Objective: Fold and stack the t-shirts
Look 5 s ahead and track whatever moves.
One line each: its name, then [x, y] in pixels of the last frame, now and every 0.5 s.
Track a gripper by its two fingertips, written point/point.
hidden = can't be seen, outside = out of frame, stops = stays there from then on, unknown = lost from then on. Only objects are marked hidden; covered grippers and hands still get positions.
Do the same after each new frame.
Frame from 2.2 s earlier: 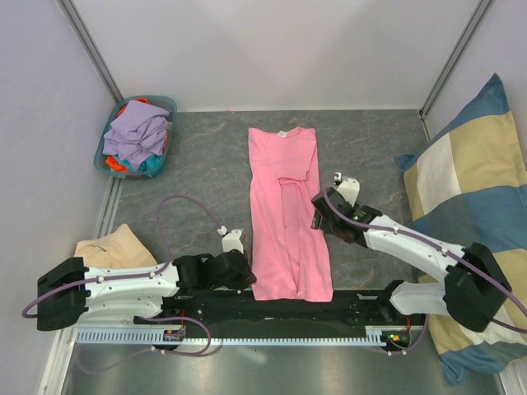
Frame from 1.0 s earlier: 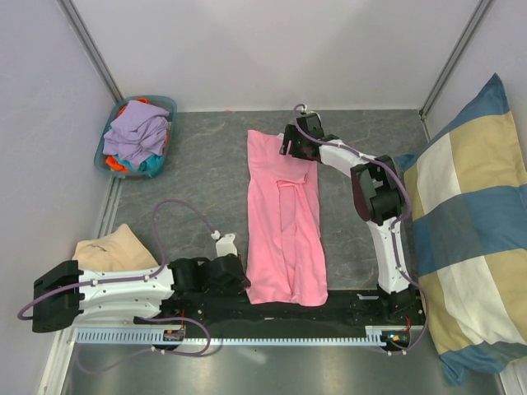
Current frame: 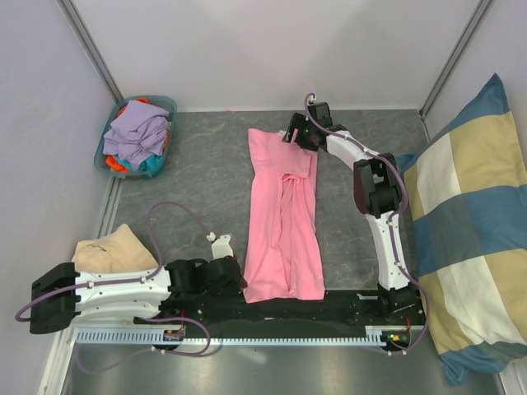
robot's left gripper: [245, 283]/[246, 283] [261, 275]/[263, 275] [253, 278]/[257, 278] [246, 278]/[255, 279] [246, 279]/[255, 280] [245, 282]/[254, 283] [243, 284]/[252, 285] [243, 294]/[255, 296] [234, 291]/[256, 293] [233, 291]/[253, 292] [239, 290]/[256, 291]
robot's right gripper: [285, 141]/[303, 146] [286, 121]/[305, 126] [300, 132]/[321, 136] [313, 192]/[337, 196] [324, 245]/[345, 252] [309, 276]/[333, 280] [306, 280]/[328, 285] [303, 287]/[325, 293] stops

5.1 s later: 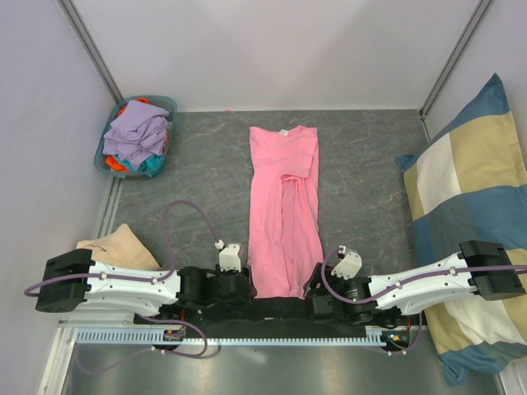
pink t-shirt: [285, 214] [285, 214] [285, 214] [285, 213] [285, 208] [285, 199] [285, 189] [285, 185] [285, 183] stops
robot's left gripper: [240, 290]/[256, 291] [248, 289]/[255, 290] [253, 289]/[253, 289] [253, 289]/[253, 289] [262, 277]/[262, 277] [264, 253]/[264, 253] [264, 223]/[264, 223] [271, 207]/[271, 207] [264, 198]/[264, 198] [265, 194]/[265, 194] [256, 186]/[261, 186]
robot's right gripper: [305, 286]/[326, 293] [309, 287]/[327, 293] [316, 290]/[324, 292] [319, 291]/[319, 291] [313, 279]/[313, 279] [313, 240]/[313, 240] [314, 215]/[314, 215] [307, 194]/[307, 194] [311, 189]/[311, 189] [315, 187]/[315, 187] [314, 182]/[323, 185]

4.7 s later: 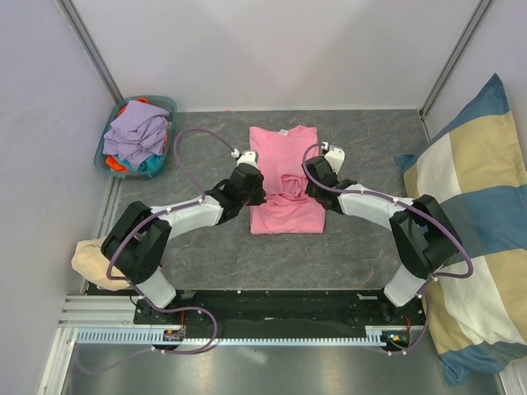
pink t-shirt: [286, 181] [285, 180] [285, 180] [285, 180] [285, 180] [285, 180] [284, 182] [282, 192] [277, 215] [275, 225] [272, 227]
robot's left gripper: [264, 193]/[264, 193] [236, 178]/[261, 175] [233, 195]/[258, 195] [238, 220]/[263, 220] [239, 224]/[264, 224] [248, 224]/[262, 224] [251, 225]/[262, 224] [255, 237]/[255, 237] [257, 269]/[257, 269] [255, 280]/[255, 280] [240, 277]/[240, 277]
robot's right gripper: [315, 186]/[315, 186] [317, 174]/[335, 179] [329, 188]/[349, 194] [317, 214]/[340, 221] [312, 216]/[333, 223] [313, 222]/[326, 226] [315, 225]/[318, 226] [321, 230]/[321, 230] [328, 250]/[328, 250] [321, 269]/[321, 269] [302, 282]/[302, 282]

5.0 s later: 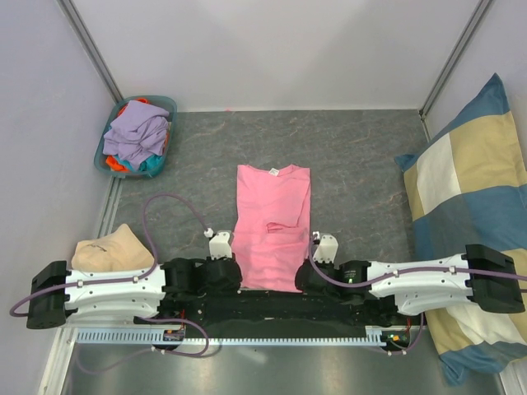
pink t-shirt: [273, 228] [272, 221] [273, 208] [273, 203] [272, 200] [273, 196] [275, 186] [274, 181] stops
robot's left gripper: [240, 277]/[240, 277] [235, 260]/[235, 260] [234, 225]/[234, 225] [243, 198]/[243, 198] [249, 185]/[249, 185] [247, 183]/[247, 183] [247, 174]/[247, 174] [214, 159]/[238, 153] [216, 180]/[240, 175] [230, 203]/[254, 201] [234, 206]/[258, 205]
robot's right gripper: [302, 282]/[302, 282] [302, 264]/[302, 264] [304, 232]/[304, 232] [302, 205]/[302, 205] [306, 183]/[306, 183] [304, 179]/[304, 179] [303, 162]/[303, 162] [305, 136]/[325, 140] [310, 166]/[331, 170] [309, 185]/[329, 189] [307, 192]/[317, 194]

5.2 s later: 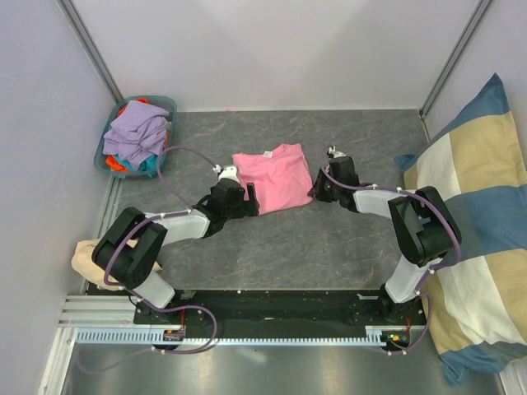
pink t-shirt: [273, 180] [279, 189] [269, 201] [257, 206] [257, 206] [257, 206] [257, 206] [257, 206] [259, 205] [263, 203] [270, 202]
robot's left gripper: [235, 206]/[258, 205] [235, 204]/[259, 203] [216, 207]/[242, 203] [203, 208]/[229, 203] [201, 210]/[227, 205] [200, 210]/[227, 205] [200, 210]/[226, 205] [200, 211]/[226, 205] [199, 213]/[226, 208] [200, 216]/[226, 211] [203, 217]/[229, 212]
robot's right gripper: [309, 194]/[311, 194] [307, 214]/[307, 214] [276, 243]/[276, 243] [228, 239]/[238, 239] [241, 238]/[265, 238] [269, 197]/[293, 193] [261, 190]/[280, 182] [256, 202]/[272, 194] [263, 200]/[263, 200] [268, 184]/[268, 184] [276, 189]/[276, 189]

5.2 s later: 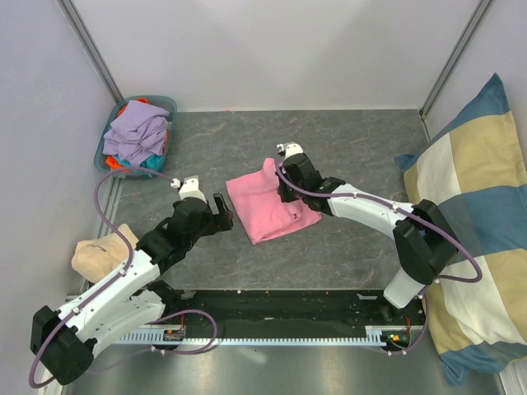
pink t-shirt: [272, 202] [276, 204] [283, 207] [283, 207] [283, 207] [283, 207] [286, 206] [290, 204] stops
robot's left gripper: [205, 218]/[232, 213] [218, 216]/[243, 213] [219, 215]/[244, 212] [220, 217]/[244, 214] [218, 219]/[243, 216] [218, 219]/[242, 216] [218, 220]/[242, 217] [218, 221]/[243, 218] [223, 220]/[248, 218] [240, 213]/[264, 213] [266, 180]/[290, 184]
robot's right gripper: [281, 191]/[281, 191] [290, 195]/[290, 195] [297, 206]/[314, 205] [296, 182]/[316, 180] [289, 174]/[299, 173] [282, 176]/[297, 174] [294, 181]/[294, 181] [299, 175]/[313, 174] [315, 183]/[335, 183] [327, 212]/[348, 213] [324, 222]/[346, 224]

